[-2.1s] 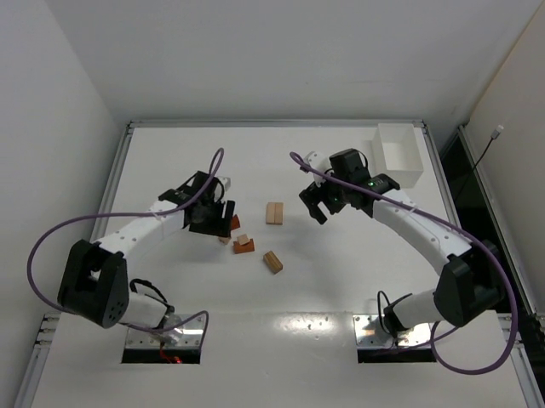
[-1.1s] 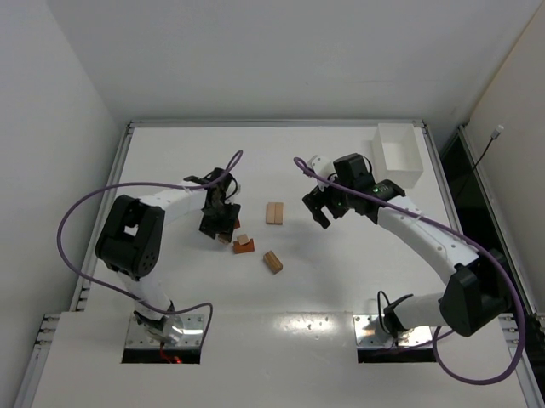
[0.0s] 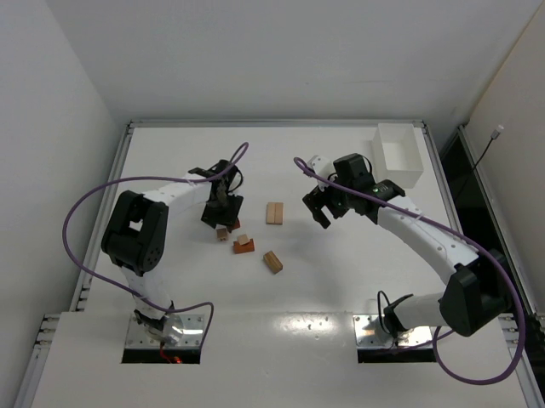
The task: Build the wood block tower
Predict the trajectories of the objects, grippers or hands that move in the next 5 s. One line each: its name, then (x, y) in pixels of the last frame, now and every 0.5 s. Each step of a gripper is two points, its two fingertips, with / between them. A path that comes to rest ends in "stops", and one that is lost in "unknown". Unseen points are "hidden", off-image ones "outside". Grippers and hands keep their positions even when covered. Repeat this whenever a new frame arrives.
small light wood cube: (222, 235) (223, 235) (223, 235) (223, 233) (235, 219) (267, 198) (274, 202) stops
robot's left gripper: (220, 229)/(232, 231) (218, 233)/(230, 235) (221, 234)/(232, 235) (223, 236)/(230, 236) (232, 209)/(239, 210) (271, 200)/(277, 200) (274, 203)/(280, 203) stops
robot's right gripper: (314, 217)/(331, 199) (314, 218)/(331, 200) (316, 219)/(333, 201) (316, 219)/(333, 201) (318, 220)/(336, 203) (330, 211)/(352, 200) (338, 215)/(362, 207) stops

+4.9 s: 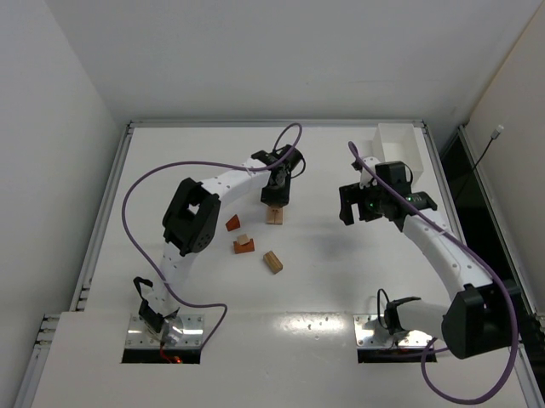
small light wood cube: (243, 240) (243, 240) (243, 240) (243, 240) (243, 240) (243, 240) (243, 240) (243, 240) (243, 239) (244, 238) (264, 226)
robot's left gripper: (275, 206)/(281, 206) (270, 205)/(285, 207) (251, 171)/(279, 172) (149, 183)/(178, 171) (127, 193)/(155, 179) (124, 197)/(152, 182) (125, 204)/(153, 188) (126, 204)/(153, 188) (126, 204)/(153, 187) (126, 204)/(153, 187) (128, 210)/(155, 193)
robot's right gripper: (341, 216)/(363, 209) (340, 216)/(363, 209) (334, 221)/(354, 209) (267, 222)/(272, 210) (247, 231)/(255, 225) (240, 235)/(248, 230) (240, 236)/(249, 232) (236, 239)/(246, 234) (238, 240)/(248, 235) (240, 237)/(246, 235) (247, 212)/(253, 210)

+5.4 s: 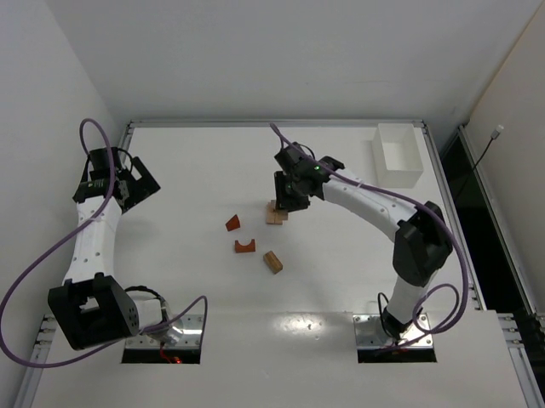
robot's left gripper: (130, 208)/(156, 190) (131, 208)/(156, 190) (133, 209)/(159, 192) (134, 208)/(160, 191) (135, 207)/(160, 190) (136, 207)/(161, 190) (136, 206)/(161, 189) (137, 207)/(162, 190) (143, 210)/(169, 195) (170, 211)/(198, 204) (163, 204)/(191, 196)
robot's right gripper: (278, 209)/(285, 209) (272, 218)/(278, 218) (271, 213)/(277, 213) (269, 211)/(276, 211) (272, 210)/(278, 210) (272, 213)/(278, 213) (271, 210)/(277, 210) (267, 210)/(284, 210) (270, 220)/(290, 215) (280, 249)/(290, 231) (264, 257)/(276, 244)

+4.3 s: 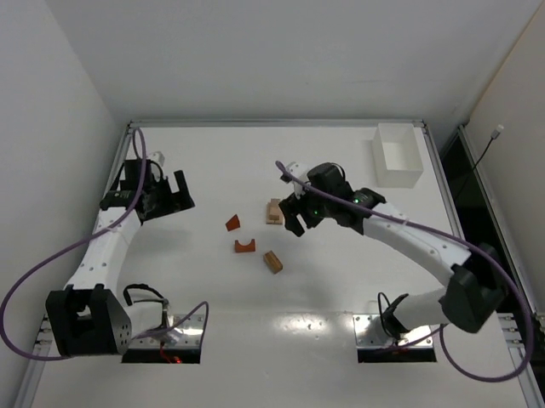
brown rectangular wood block: (272, 262) (272, 262) (272, 262) (272, 262) (273, 261) (267, 231) (265, 190) (276, 196) (276, 200) stops
robot's left gripper: (167, 212)/(194, 204) (165, 205)/(193, 197) (160, 203)/(189, 194) (159, 203)/(188, 194) (158, 205)/(187, 196) (159, 209)/(188, 200) (160, 207)/(188, 197) stops
robot's right gripper: (285, 226)/(299, 213) (267, 259)/(278, 244) (267, 257)/(281, 248) (265, 266)/(277, 257) (271, 265)/(275, 261) (262, 234)/(267, 233) (262, 186)/(268, 187) (273, 192)/(279, 193) (273, 200)/(279, 201) stops

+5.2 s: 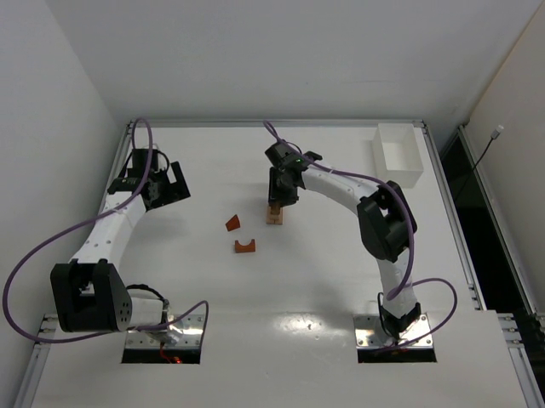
red-brown arch block: (245, 247) (245, 247) (245, 247) (245, 247) hidden hidden (245, 247) hidden hidden hidden (253, 237)
robot's left gripper: (159, 205)/(187, 195) (159, 205)/(187, 195) (169, 211)/(196, 204) (222, 208)/(238, 218) (243, 246)/(245, 255) (246, 239)/(249, 254) (253, 242)/(255, 257) (253, 240)/(256, 254) (246, 237)/(250, 251) (246, 250)/(247, 253) (255, 243)/(256, 245)
robot's right gripper: (272, 204)/(278, 204) (259, 202)/(283, 203) (273, 221)/(296, 205) (322, 224)/(344, 203) (350, 213)/(376, 195) (365, 211)/(393, 196) (368, 211)/(396, 197) (368, 211)/(397, 197) (367, 211)/(395, 198) stops

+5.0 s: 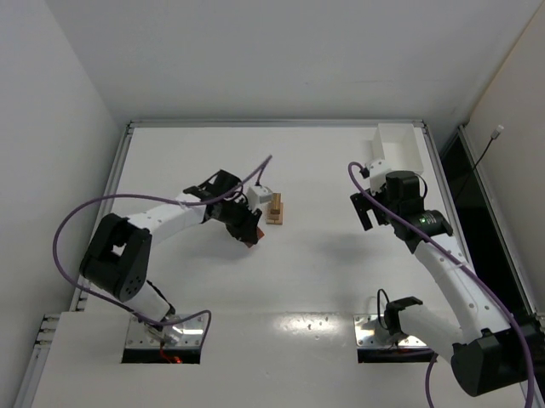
red-brown arch block: (253, 237) (257, 243) (255, 245) stops
robot's left gripper: (258, 241)/(259, 242) (263, 256)/(264, 256) (257, 249)/(261, 245) (244, 243)/(248, 239) (218, 212)/(226, 213) (174, 193)/(191, 192) (157, 203)/(179, 202) (148, 208)/(173, 206) (146, 208)/(171, 205) stops
robot's right gripper: (364, 213)/(391, 199) (361, 215)/(388, 202) (362, 216)/(389, 203) (361, 215)/(388, 202) (341, 215)/(360, 200) (284, 244)/(289, 235) (252, 242)/(261, 214) (240, 242)/(250, 234) (248, 242)/(262, 239) (251, 250)/(265, 249) (247, 251)/(260, 250)

